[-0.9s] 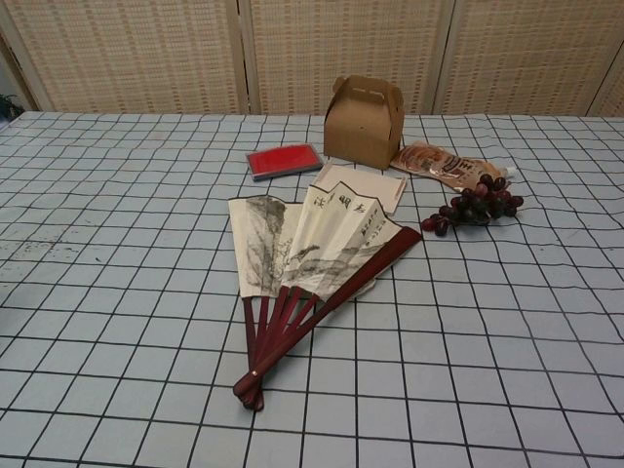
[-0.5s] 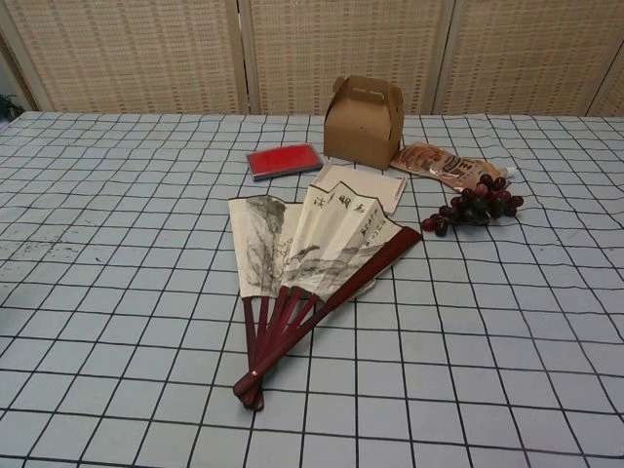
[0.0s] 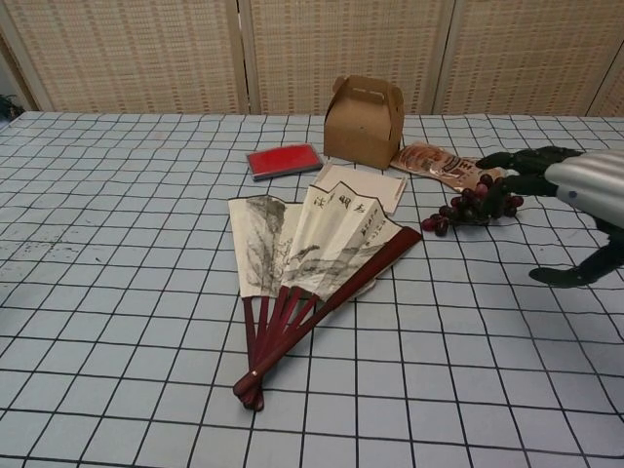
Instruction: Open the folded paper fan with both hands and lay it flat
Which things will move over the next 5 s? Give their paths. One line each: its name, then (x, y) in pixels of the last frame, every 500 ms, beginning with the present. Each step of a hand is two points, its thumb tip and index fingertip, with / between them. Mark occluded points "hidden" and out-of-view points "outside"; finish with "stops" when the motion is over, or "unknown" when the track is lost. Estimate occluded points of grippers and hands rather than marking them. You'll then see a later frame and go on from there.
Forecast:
paper folding fan with dark red ribs: (306, 267) (306, 267) (306, 267) (297, 269) (266, 246) (177, 196) (136, 156) (130, 144) (136, 143) (144, 139) (168, 128)
left robot hand: outside outside outside outside outside (2, 261)/(14, 233) (86, 232)/(93, 216) (119, 215)/(108, 196) (93, 189)/(92, 176) (67, 173)/(65, 160) (50, 163)/(43, 145)
right robot hand: (531, 274)/(487, 212) (437, 282)/(409, 238) (380, 285)/(362, 256) (364, 278)/(352, 261) (336, 242)/(330, 230) (281, 183)/(279, 169) (245, 149)/(246, 133) (234, 137)/(238, 118) (231, 142)/(237, 121) (238, 131)/(246, 108) (273, 100)/(281, 74)

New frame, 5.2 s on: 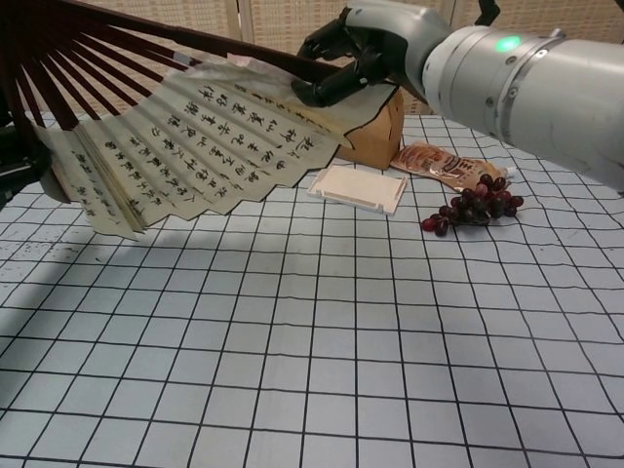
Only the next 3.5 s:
paper folding fan with dark red ribs: (180, 122) (199, 120) (226, 122) (281, 109) (346, 180) (405, 252) (419, 291) (419, 291)
left robot hand: (45, 158)/(37, 138) (41, 156)/(32, 132) (43, 152)/(37, 119) (41, 138)/(75, 111) (31, 142)/(64, 116) (23, 174)/(53, 139) (15, 206)/(41, 161) outside
right robot hand: (293, 86)/(300, 58) (337, 70)/(336, 39) (383, 60)/(362, 25) (421, 37)/(417, 23) (497, 132)/(485, 116) (608, 249)/(575, 218) (622, 278)/(581, 227) outside

